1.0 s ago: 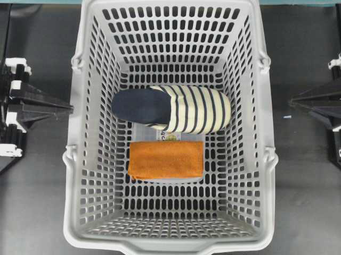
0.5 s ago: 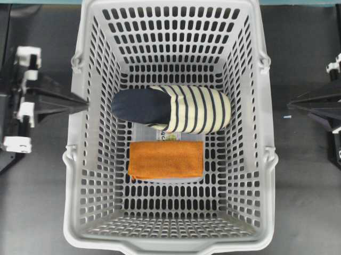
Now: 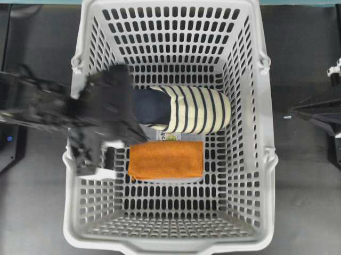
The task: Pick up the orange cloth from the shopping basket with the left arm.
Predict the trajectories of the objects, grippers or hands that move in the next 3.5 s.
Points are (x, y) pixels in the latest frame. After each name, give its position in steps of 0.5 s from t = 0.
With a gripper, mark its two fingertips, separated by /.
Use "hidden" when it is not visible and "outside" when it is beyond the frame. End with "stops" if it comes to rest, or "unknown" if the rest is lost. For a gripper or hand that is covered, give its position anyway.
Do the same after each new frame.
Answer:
orange cloth: (166, 160) (166, 159) (166, 159) (166, 157) (166, 151) (168, 136) (169, 126) (170, 122)
robot's left gripper: (152, 133)/(152, 138) (173, 131)/(171, 175) (177, 142)/(178, 182) (175, 149)/(175, 181) (176, 153)/(176, 162) (176, 131)/(176, 141) (175, 122)/(175, 132) (175, 113)/(176, 123)
robot's right gripper: (306, 111)/(305, 103) (307, 114)/(306, 106) (307, 115)/(305, 107) (305, 116)/(304, 108) (305, 116)/(304, 108) (307, 115)/(305, 107) (310, 114)/(309, 106) (313, 114)/(312, 106)

